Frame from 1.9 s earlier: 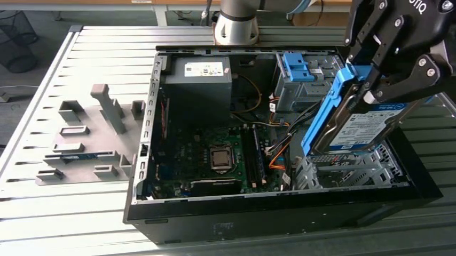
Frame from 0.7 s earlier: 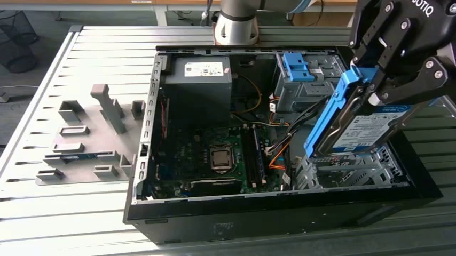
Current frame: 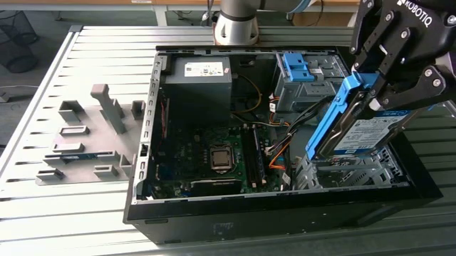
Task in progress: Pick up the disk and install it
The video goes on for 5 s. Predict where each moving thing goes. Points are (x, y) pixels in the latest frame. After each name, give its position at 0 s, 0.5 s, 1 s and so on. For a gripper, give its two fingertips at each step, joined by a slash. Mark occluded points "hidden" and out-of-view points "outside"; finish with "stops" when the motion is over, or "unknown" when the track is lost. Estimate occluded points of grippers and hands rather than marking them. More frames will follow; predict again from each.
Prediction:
hard disk in blue caddy: (363, 118) (365, 120) (367, 121) (367, 121) (367, 121) (367, 122) (366, 123) (365, 124) (364, 125) stops
black two-finger gripper: (361, 115)/(356, 100) (364, 117)/(359, 102) (366, 118)/(360, 103) (366, 118)/(360, 103) (366, 118)/(360, 104) (366, 119)/(360, 104) (365, 120)/(359, 105) (364, 122)/(358, 107) (363, 123)/(357, 109) stops

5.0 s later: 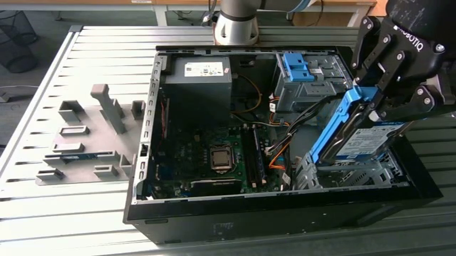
hard disk in blue caddy: (362, 127) (361, 128) (361, 129) (360, 130) (355, 137) (344, 155) (335, 169) stops
black two-finger gripper: (361, 126)/(356, 112) (361, 127)/(355, 113) (360, 128)/(354, 114) (359, 129)/(354, 115) (359, 130)/(352, 114) (359, 130)/(349, 109) (358, 131)/(346, 107) (354, 134)/(343, 112) (348, 132)/(342, 120) (344, 133)/(340, 126) (341, 137)/(338, 131)

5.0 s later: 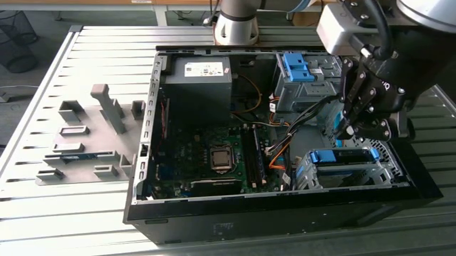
black two-finger gripper: (341, 137)/(338, 131) (338, 139)/(335, 134) (336, 142)/(333, 137) (335, 144)/(332, 139) (335, 144)/(332, 139) (335, 144)/(332, 139) (336, 144)/(333, 139) (338, 144)/(336, 139) (344, 144)/(341, 139) (350, 144)/(347, 138) (356, 143)/(353, 137)

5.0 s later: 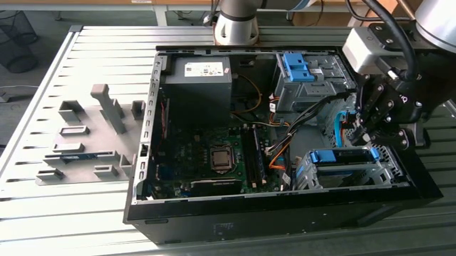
black two-finger gripper: (356, 143)/(353, 137) (357, 138)/(354, 133) (358, 133)/(356, 128) (360, 129)/(357, 123) (359, 126)/(357, 121) (359, 125)/(356, 119) (359, 125)/(356, 119) (360, 126)/(356, 118) stops

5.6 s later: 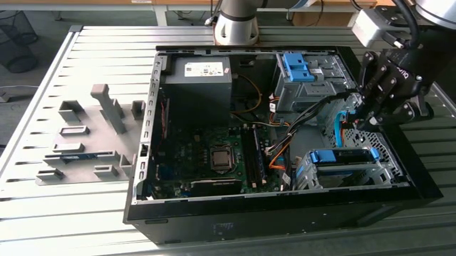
black two-finger gripper: (362, 129)/(353, 115) (362, 129)/(352, 115) (361, 129)/(352, 116) (360, 128)/(352, 117) (358, 127)/(352, 118) (357, 127)/(352, 119) (356, 127)/(352, 120) (356, 127)/(352, 121) (357, 130)/(354, 124) (359, 134)/(356, 128) (359, 136)/(355, 130)

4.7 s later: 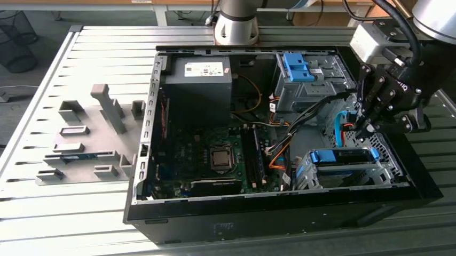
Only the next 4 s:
black two-finger gripper: (360, 135)/(356, 129) (359, 137)/(355, 131) (357, 138)/(354, 133) (356, 140)/(353, 134) (355, 142)/(351, 136) (355, 143)/(352, 138) (356, 146)/(353, 140) stops

